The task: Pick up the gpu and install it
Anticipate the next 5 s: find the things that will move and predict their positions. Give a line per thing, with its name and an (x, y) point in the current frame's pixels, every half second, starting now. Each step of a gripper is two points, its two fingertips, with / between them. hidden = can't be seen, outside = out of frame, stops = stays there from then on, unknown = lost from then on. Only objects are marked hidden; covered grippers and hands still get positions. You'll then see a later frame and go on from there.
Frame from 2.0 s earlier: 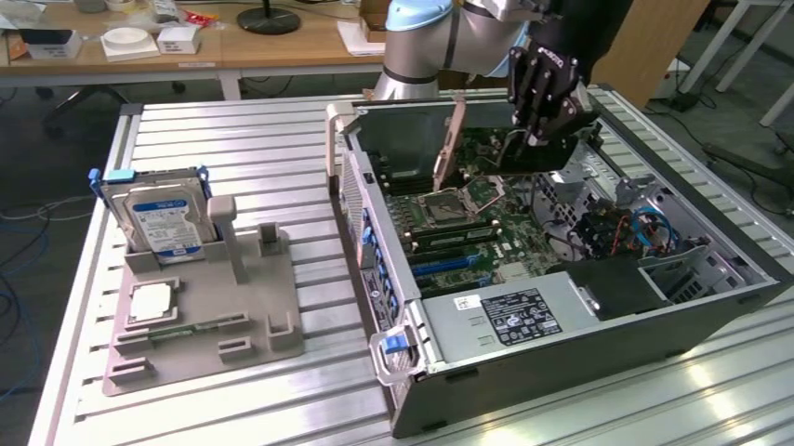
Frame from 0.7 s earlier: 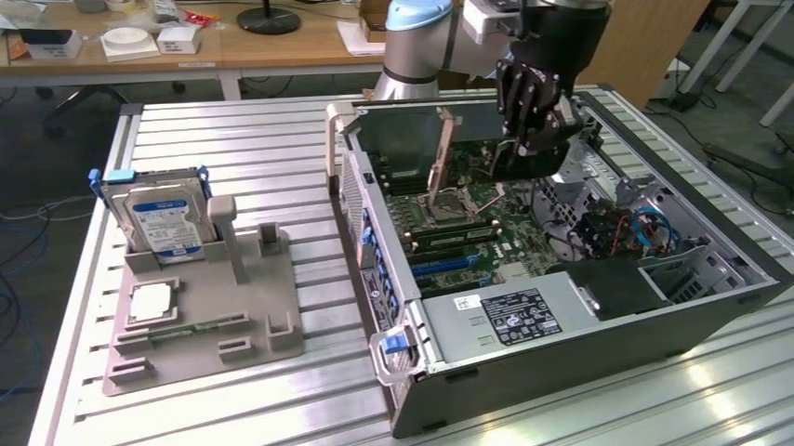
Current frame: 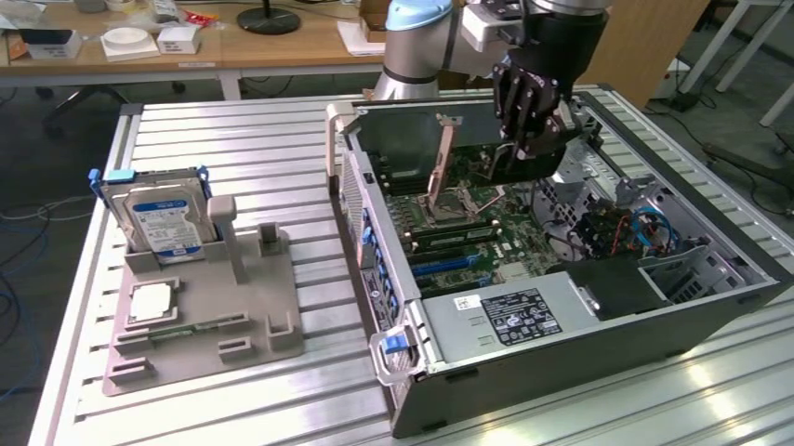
graphics card with metal bracket: (498, 162) (496, 165) (493, 168) (488, 172) (484, 177) (482, 181) (480, 184) (479, 186) (478, 189) (476, 191) (474, 194)
gripper: (506, 164)/(513, 173) (505, 166)/(512, 176) (503, 170)/(510, 179) (496, 173)/(502, 183) (492, 179)/(498, 188) (490, 183)/(496, 192) (488, 186)/(494, 195) (487, 189)/(493, 198) (486, 190)/(491, 200) stops

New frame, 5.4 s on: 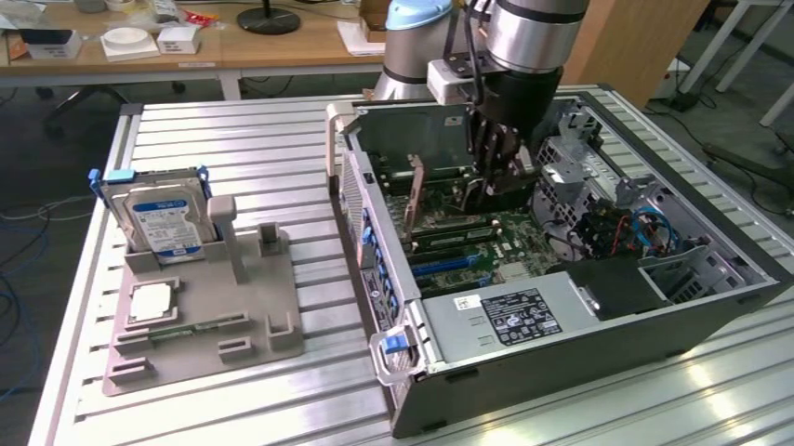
graphics card with metal bracket: (473, 196) (470, 199) (468, 202) (466, 204) (466, 207) (466, 210) (466, 213) (466, 216) (464, 219) stops
gripper: (479, 196)/(485, 206) (475, 202)/(480, 211) (474, 204)/(479, 214) (473, 206)/(478, 216) (474, 209)/(479, 219) (474, 212)/(479, 221) (474, 214)/(479, 224) (472, 218)/(476, 227) stops

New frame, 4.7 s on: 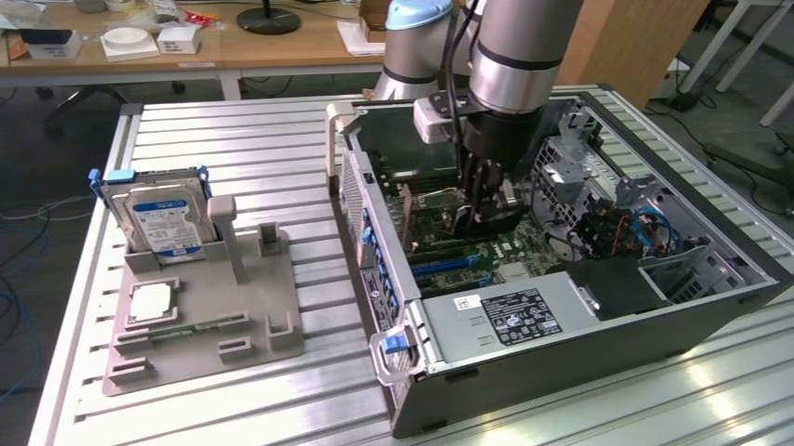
graphics card with metal bracket: (463, 221) (461, 224) (459, 227) (458, 229) (456, 231) (454, 233) (453, 235) (452, 237) (450, 239) stops
gripper: (469, 221)/(474, 231) (468, 224)/(472, 234) (465, 227)/(470, 237) (464, 229)/(468, 238) (463, 230)/(467, 239) (461, 231)/(465, 241) (459, 233)/(464, 243) (458, 235)/(463, 245) (457, 237)/(461, 247) stops

